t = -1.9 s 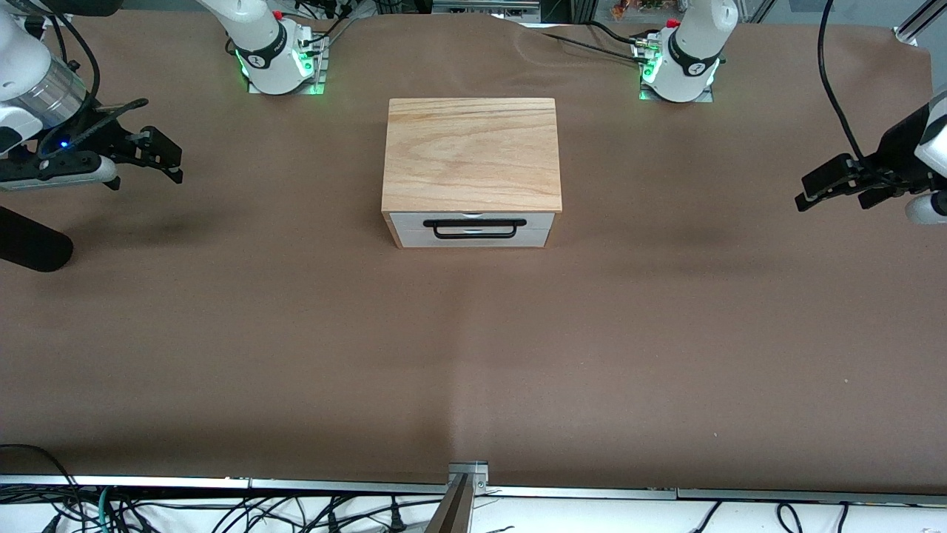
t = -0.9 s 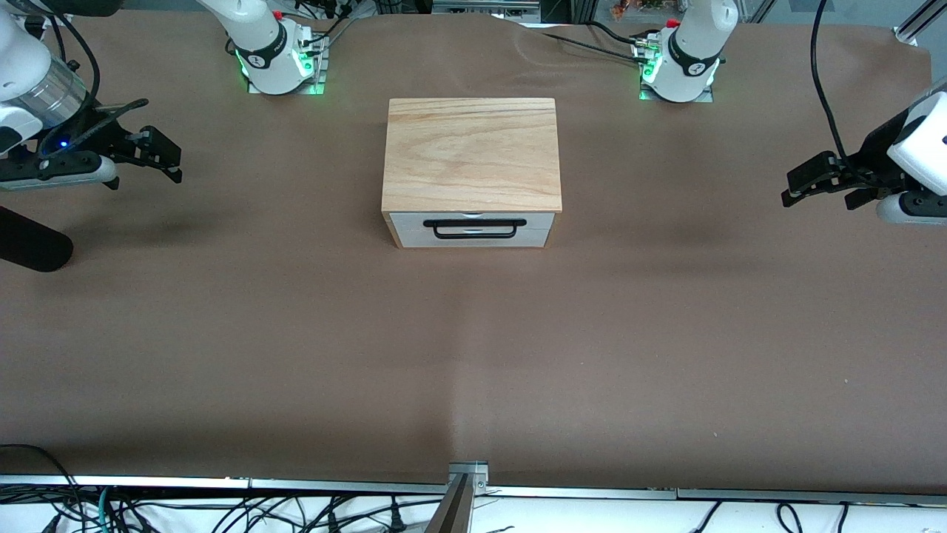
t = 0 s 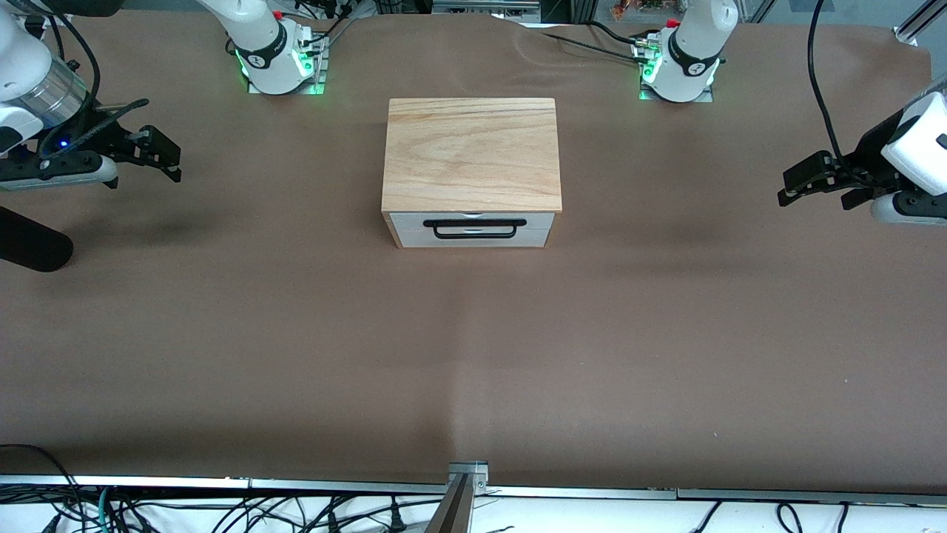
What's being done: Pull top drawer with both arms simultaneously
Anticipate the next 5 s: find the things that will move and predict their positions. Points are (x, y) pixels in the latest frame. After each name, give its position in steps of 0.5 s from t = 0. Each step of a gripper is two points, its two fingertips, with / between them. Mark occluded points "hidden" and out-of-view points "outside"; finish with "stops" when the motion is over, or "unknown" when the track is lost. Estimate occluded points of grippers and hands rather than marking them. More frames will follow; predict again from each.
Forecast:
robot's left gripper: (781, 200)/(839, 203) (781, 200)/(839, 203) (769, 205)/(826, 209) (731, 213)/(779, 219) (654, 232)/(688, 239) (597, 245)/(610, 258) (556, 247)/(561, 262) (522, 237)/(527, 253) (512, 231)/(516, 247) (505, 230)/(507, 239) (500, 227)/(501, 230)
robot's right gripper: (119, 185)/(176, 179) (119, 184)/(176, 178) (124, 182)/(181, 176) (162, 206)/(212, 196) (278, 236)/(315, 222) (388, 251)/(417, 240) (428, 250)/(451, 244) (441, 249)/(461, 243) (448, 244)/(462, 240) (452, 243)/(461, 239) (450, 243)/(454, 241)

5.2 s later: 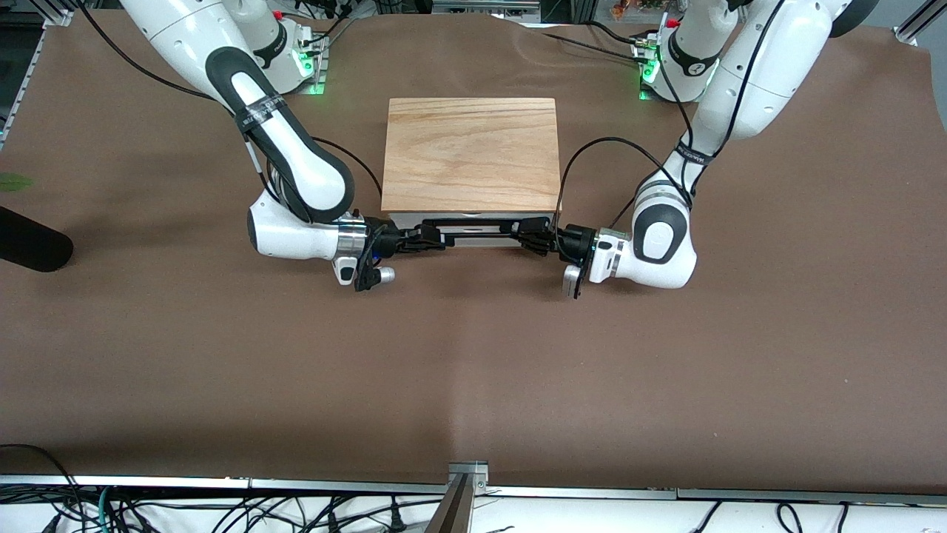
wooden drawer with white front and black handle: (472, 181) (472, 181) (472, 181) (471, 186) (471, 198) (471, 223) (470, 240) (469, 250) (468, 258) stops
robot's left gripper: (500, 227)/(501, 230) (501, 227)/(501, 230) (501, 227)/(501, 231) (500, 230)/(501, 233) (500, 249)/(501, 253) (499, 281)/(500, 284) (499, 298)/(500, 300) (497, 309)/(498, 312) (498, 316)/(500, 319) (503, 317)/(509, 326) (507, 317)/(514, 330)
robot's right gripper: (445, 244)/(454, 240) (442, 233)/(453, 226) (442, 230)/(446, 227) (441, 232)/(446, 229) (440, 252)/(444, 249) (439, 281)/(442, 279) (440, 297)/(443, 296) (437, 308)/(441, 306) (434, 314)/(438, 312) (421, 320)/(433, 315) (398, 342)/(415, 335)

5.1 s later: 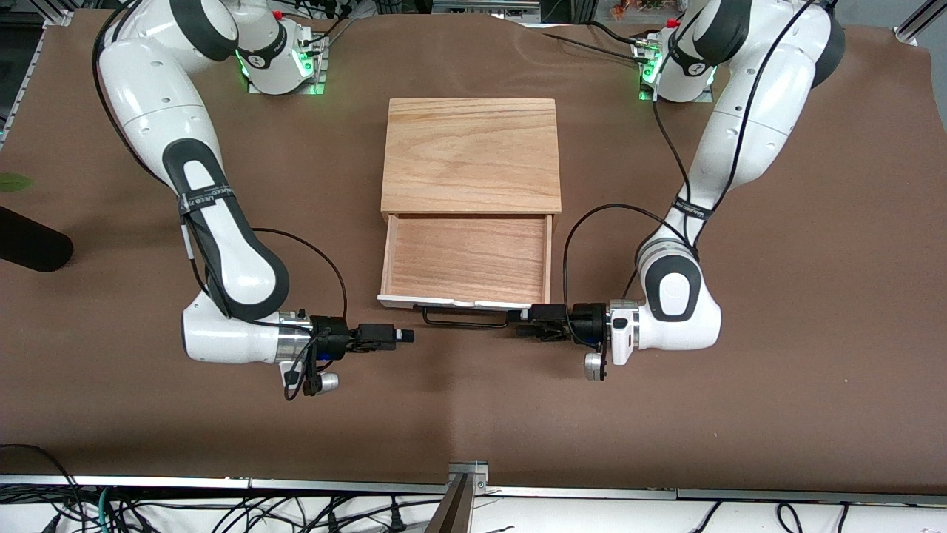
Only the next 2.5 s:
robot's left gripper: (509, 316)/(516, 330) (559, 313)/(586, 331) (642, 300)/(682, 326) (748, 300)/(799, 321) (825, 270)/(887, 287) (818, 235)/(878, 239)
robot's right gripper: (397, 343)/(414, 335) (344, 323)/(368, 308) (232, 284)/(274, 262) (111, 205)/(167, 190) (106, 194)/(163, 182) (107, 194)/(163, 182)

